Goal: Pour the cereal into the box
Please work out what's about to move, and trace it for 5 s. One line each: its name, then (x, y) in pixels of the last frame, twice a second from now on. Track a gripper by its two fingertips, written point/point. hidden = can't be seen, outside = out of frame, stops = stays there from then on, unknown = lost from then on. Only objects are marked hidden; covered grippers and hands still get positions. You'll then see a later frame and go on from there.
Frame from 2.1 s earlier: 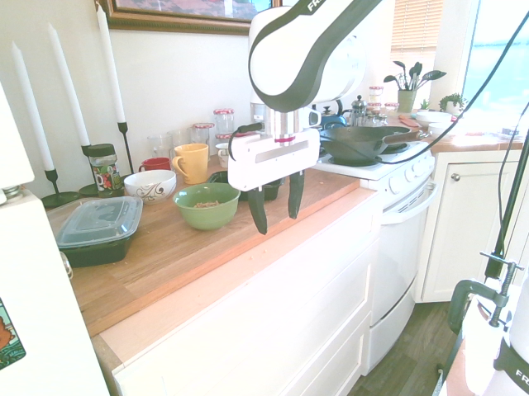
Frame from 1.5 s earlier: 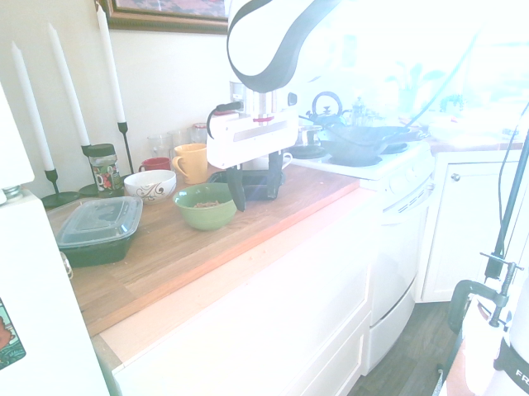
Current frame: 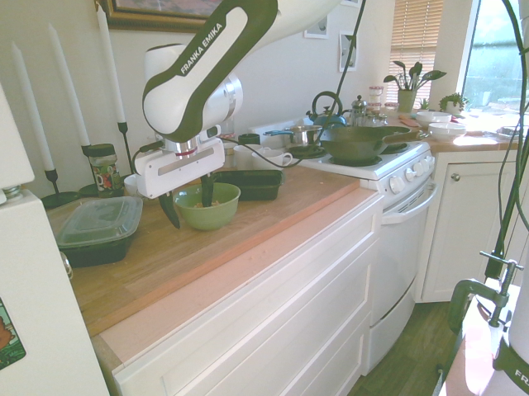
green bowl: (207, 206) (207, 206) (207, 206) (209, 205) (206, 202) (207, 185) (213, 158) (221, 142) (226, 142) stops
tan cereal: (207, 209) (207, 209) (207, 209) (208, 210) (205, 208) (206, 192) (211, 166) (218, 152) (224, 153) (229, 162) (238, 174)
robot gripper: (178, 228)/(207, 209) (182, 230)/(205, 210) (187, 232)/(203, 212) (188, 228)/(198, 210) (181, 216)/(191, 202) (180, 192)/(190, 180) (185, 162)/(196, 153) (193, 143)/(206, 135) (202, 137)/(215, 134) (203, 138)/(217, 136) (203, 131)/(217, 131)

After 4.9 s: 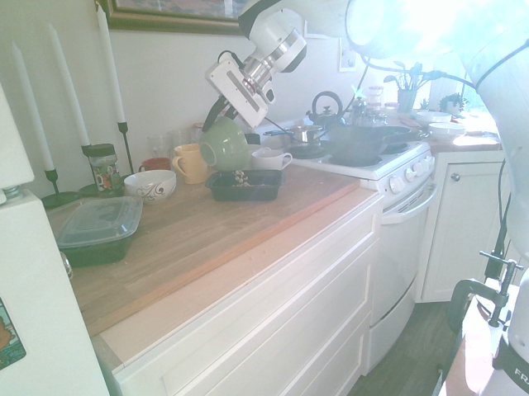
green bowl: (225, 145) (223, 147) (222, 150) (218, 149) (220, 150) (224, 149) (221, 151) (213, 169) (206, 186) (197, 201) (190, 204)
tan cereal: (237, 172) (239, 182) stops
robot gripper: (203, 131)/(217, 131) (203, 130)/(217, 131) (203, 133)/(217, 134) (201, 131)/(215, 134) (202, 132)/(216, 135) (204, 137)/(217, 137) (197, 151)/(208, 144) (190, 174)/(200, 164) (182, 198)/(192, 185) (176, 217)/(184, 202) (170, 225)/(178, 207)

